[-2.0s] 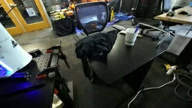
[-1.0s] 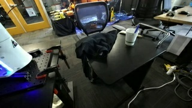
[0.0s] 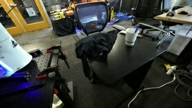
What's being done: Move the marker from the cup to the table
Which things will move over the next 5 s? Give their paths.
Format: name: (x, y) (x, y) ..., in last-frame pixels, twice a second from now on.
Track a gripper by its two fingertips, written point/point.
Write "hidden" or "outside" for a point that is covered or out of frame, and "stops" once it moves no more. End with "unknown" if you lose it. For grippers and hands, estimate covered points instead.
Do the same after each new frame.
gripper: outside (131, 6)/(120, 5) (131, 8)/(121, 7) (131, 13)/(122, 11) (134, 20)/(125, 17) (135, 24)/(126, 21) (137, 25)/(127, 23) (140, 25)/(131, 23) (143, 27)/(133, 24) (144, 28)/(135, 25) (142, 29)/(139, 28)

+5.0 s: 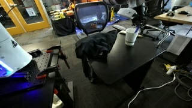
white marker with blue cap: (134, 34) (134, 33) (136, 26) (136, 18) (136, 9) (134, 17) (132, 26) (132, 34) (134, 41) (137, 44) (136, 47)
gripper: (142, 29)/(139, 28) (141, 28)/(141, 28) (144, 20)/(143, 20) (145, 7)/(144, 7) outside (144, 6)/(143, 6) (138, 19)/(138, 19) (142, 30)/(142, 30) (143, 38)/(142, 37) (145, 41)/(145, 41) (146, 46)/(146, 46)

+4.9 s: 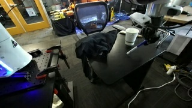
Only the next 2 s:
white marker with blue cap: (137, 47) (133, 49) stops
gripper: (146, 45)/(146, 45) (149, 48)/(145, 44) (161, 35)/(151, 29) (161, 24)/(150, 19) (153, 20)/(144, 16)

